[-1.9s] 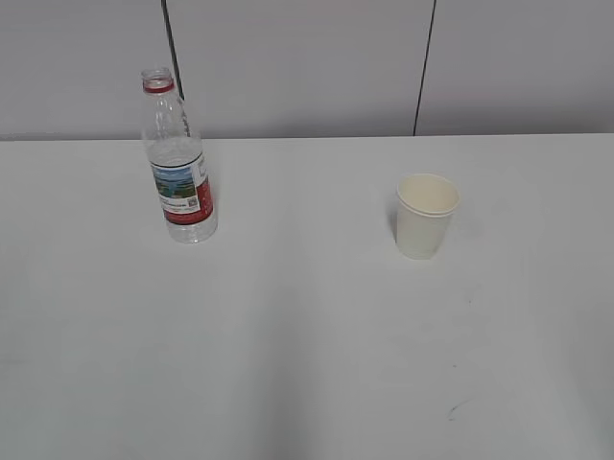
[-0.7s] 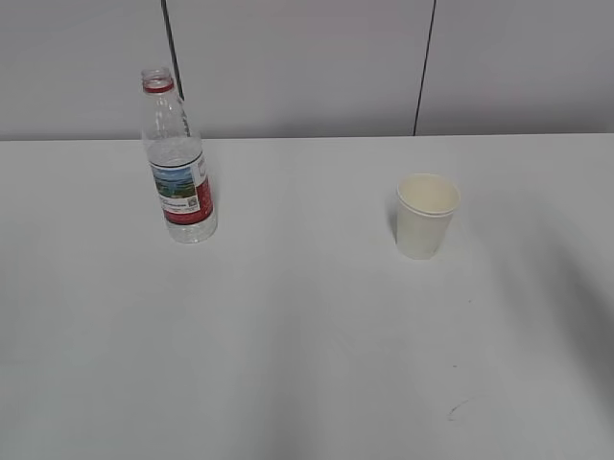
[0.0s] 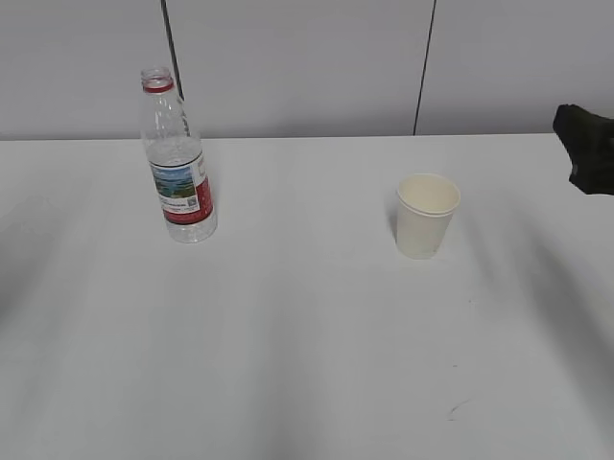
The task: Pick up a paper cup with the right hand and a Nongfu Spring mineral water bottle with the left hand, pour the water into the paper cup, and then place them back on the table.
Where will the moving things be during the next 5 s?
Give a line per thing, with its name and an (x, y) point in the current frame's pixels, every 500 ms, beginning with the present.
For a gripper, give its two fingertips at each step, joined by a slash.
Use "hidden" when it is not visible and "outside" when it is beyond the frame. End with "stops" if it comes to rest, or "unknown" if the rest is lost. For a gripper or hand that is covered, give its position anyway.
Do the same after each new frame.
white paper cup: (425, 216) (425, 216) (425, 216) (425, 216) (425, 216) (425, 216) (422, 214) (411, 207) stops
robot's left gripper: outside outside/(34, 139) (12, 138)/(52, 145) (21, 139)/(60, 148) (21, 139)/(60, 148) (29, 140)/(68, 151) (29, 140)/(68, 151) (34, 147)/(72, 159) stops
robot's right gripper: (564, 116)/outside (532, 151)/(590, 145) (474, 186)/(523, 168) (459, 206)/(503, 197) (441, 237)/(482, 230) (421, 241)/(460, 234) (405, 225)/(441, 217) (392, 209)/(426, 199) (389, 209)/(426, 199) (388, 219)/(424, 210) (388, 207)/(421, 199)

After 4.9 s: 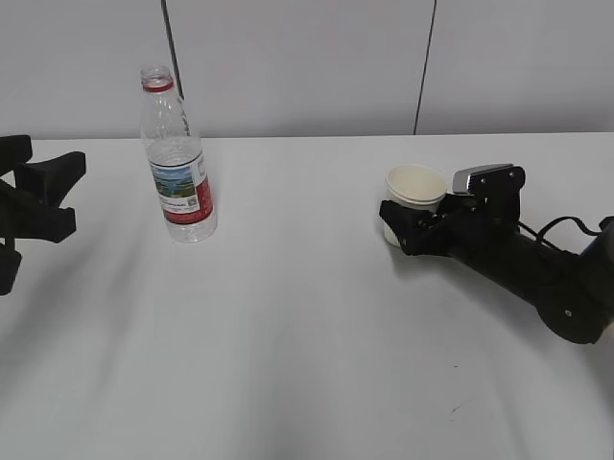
clear water bottle with red label: (178, 165) (178, 165) (178, 165) (178, 165) (178, 162) (175, 159) (181, 152) (190, 144) stops
white paper cup: (413, 206) (408, 208) (404, 211) (400, 213) (399, 213) (389, 221) (355, 235) (316, 250) (296, 251) (295, 242) (295, 239)
robot's left gripper: (34, 147)/(72, 159) (34, 147)/(73, 160) (69, 174)/(117, 187) (141, 163)/(182, 177) (169, 152)/(206, 161) (179, 152)/(203, 157) (195, 144)/(215, 155) (196, 127)/(213, 148) (211, 128)/(225, 153) (214, 123)/(223, 150) (211, 121)/(217, 149)
robot's right gripper: (387, 209)/(423, 200) (387, 209)/(416, 201) (386, 210)/(414, 201) (379, 215)/(406, 205) (378, 216)/(406, 205) (370, 224)/(396, 210) (335, 256)/(355, 234) (295, 271)/(313, 245) (280, 259)/(297, 234) (280, 254)/(297, 230) (279, 249)/(297, 226)

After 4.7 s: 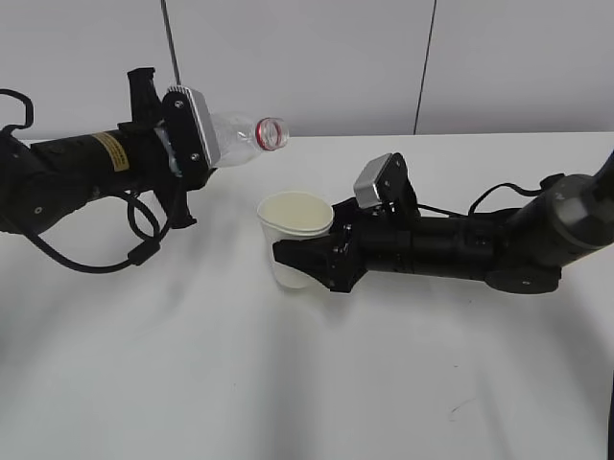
robot's left gripper: (214, 124)/(222, 151) (211, 121)/(217, 149) (211, 120)/(214, 147) (211, 120)/(212, 147) (212, 116)/(212, 143) (208, 114)/(208, 141) (209, 113)/(208, 139) (209, 111)/(208, 137) (209, 110)/(209, 136) (209, 108)/(209, 135) (213, 107)/(214, 134)

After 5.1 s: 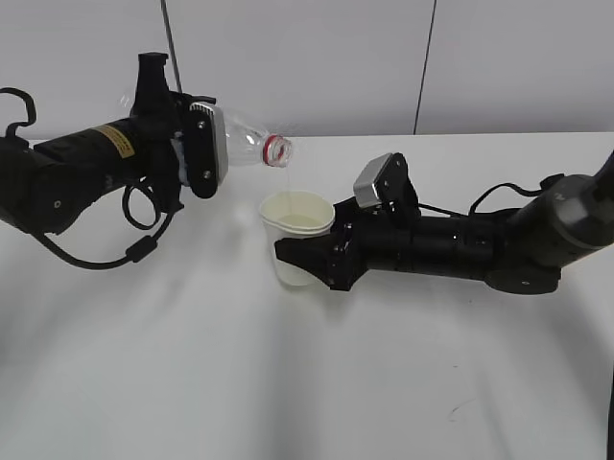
clear water bottle with red label: (193, 131) (189, 119) (173, 106) (168, 124) (170, 151) stops
white paper cup: (296, 238) (300, 226) (306, 218) (339, 201) (381, 180) (396, 189) (399, 195) (399, 195) stops
robot's left gripper: (211, 106)/(214, 133) (201, 105)/(214, 130) (172, 106)/(196, 115) (171, 130)/(195, 132) (175, 148)/(198, 149) stops
robot's right gripper: (281, 247)/(299, 224) (285, 231)/(305, 209) (288, 225)/(309, 205) (312, 205)/(334, 189) (360, 182)/(384, 171) (377, 191)/(403, 182) (380, 197)/(406, 188) (377, 199)/(409, 187) (376, 201)/(409, 189) (378, 211)/(411, 200) (381, 221)/(414, 210)

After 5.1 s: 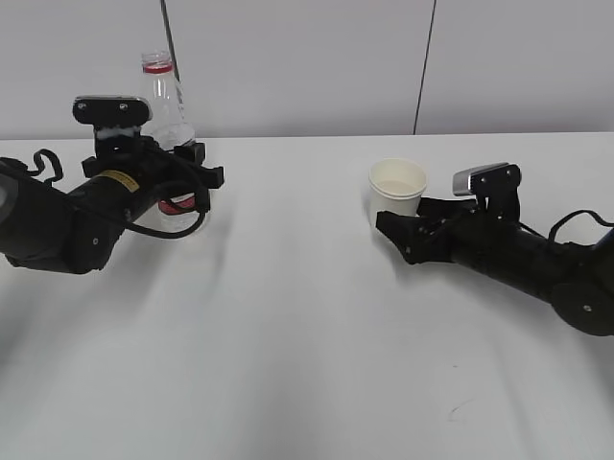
robot's left gripper: (177, 147)/(200, 148) (177, 147)/(200, 149) (178, 152)/(201, 154) (173, 159)/(211, 162) (169, 127)/(209, 134) (156, 96)/(199, 104) (126, 18)/(175, 27) outside outside outside/(40, 59) outside/(14, 59)
robot's right gripper: (382, 220)/(415, 209) (397, 220)/(432, 208) (411, 207)/(447, 195) (414, 190)/(450, 176) (421, 171)/(459, 155) (430, 151)/(470, 133) (453, 73)/(499, 57) outside (592, 2)/outside (590, 43)/outside (580, 43)/outside

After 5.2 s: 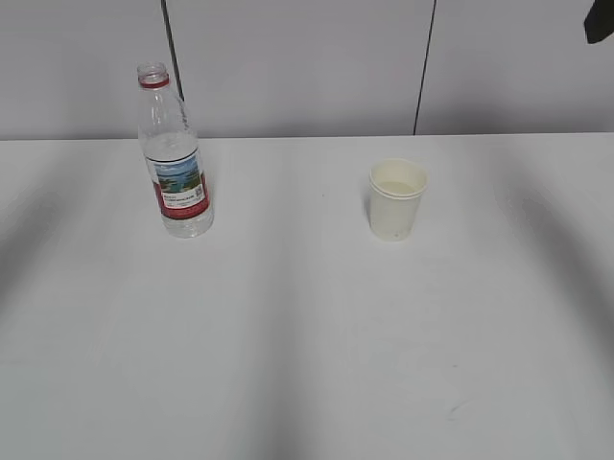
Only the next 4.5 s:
robot's right gripper: (594, 31)/outside outside outside outside outside outside outside outside outside outside

